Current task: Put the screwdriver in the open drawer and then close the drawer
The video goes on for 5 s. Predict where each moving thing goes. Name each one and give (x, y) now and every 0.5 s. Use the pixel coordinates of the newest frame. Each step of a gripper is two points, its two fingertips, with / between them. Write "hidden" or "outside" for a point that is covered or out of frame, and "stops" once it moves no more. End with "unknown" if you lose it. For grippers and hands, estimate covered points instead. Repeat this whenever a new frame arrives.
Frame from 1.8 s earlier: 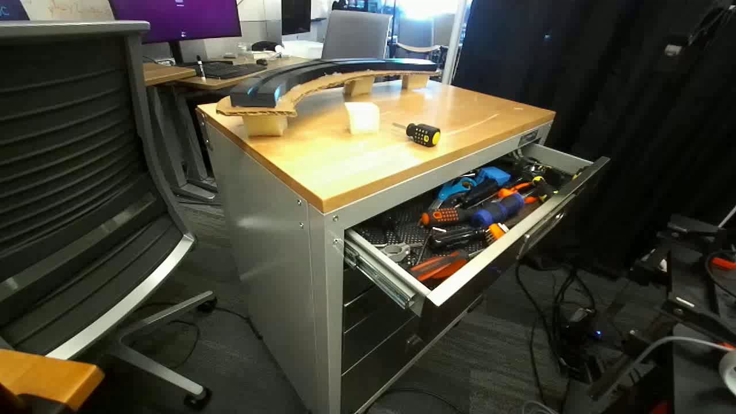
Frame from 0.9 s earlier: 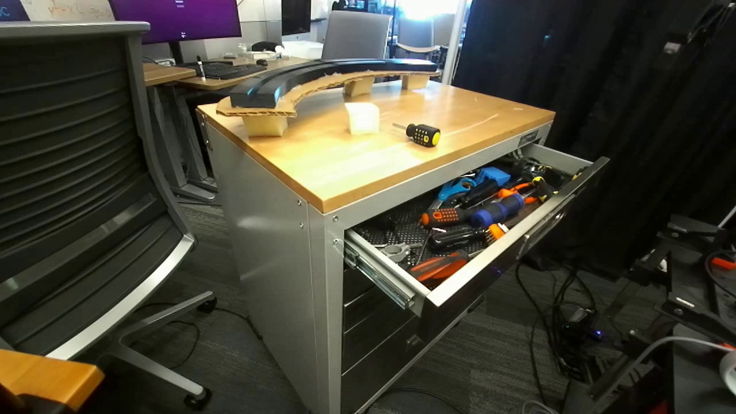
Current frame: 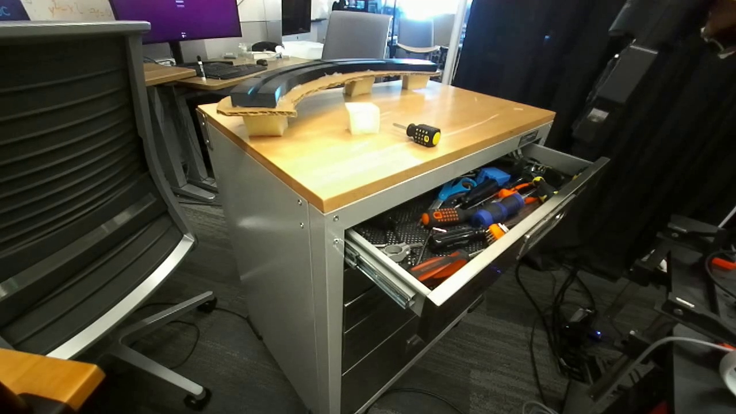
black and yellow stubby screwdriver: (420, 133) (420, 133) (420, 133) (420, 133) (420, 133) (420, 133) (420, 133) (419, 133) (419, 133) (421, 134) (435, 136)
gripper: (576, 132)/(579, 141) (548, 163)/(553, 180) (494, 129)/(494, 147) (461, 59)/(454, 79) (450, 104)/(434, 129) (422, 100)/(401, 128) (420, 111)/(399, 138) (411, 121)/(402, 132) (409, 122)/(405, 127) (410, 123)/(406, 127) (426, 125)/(422, 129)

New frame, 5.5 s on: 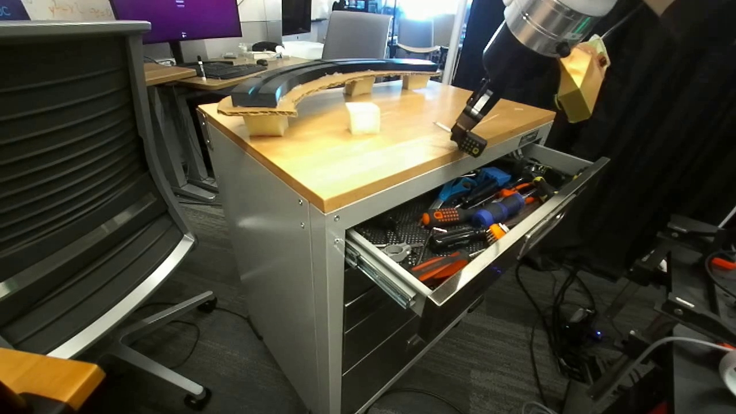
black and yellow stubby screwdriver: (463, 139) (459, 207) (465, 214) (460, 212) (456, 210) hidden hidden hidden hidden hidden hidden
black-fronted tool drawer: (478, 225) (478, 225) (478, 225) (474, 224) (469, 223) (452, 220) (435, 217) stops
gripper: (458, 130)/(455, 135) (490, 188)/(486, 216) (503, 208)/(520, 265) (561, 239)/(574, 286) (528, 244)/(526, 256) (479, 239)/(479, 239) (429, 233)/(428, 233) (430, 227)/(418, 236) (444, 191)/(412, 216) (492, 206)/(469, 247) (540, 223)/(530, 277)

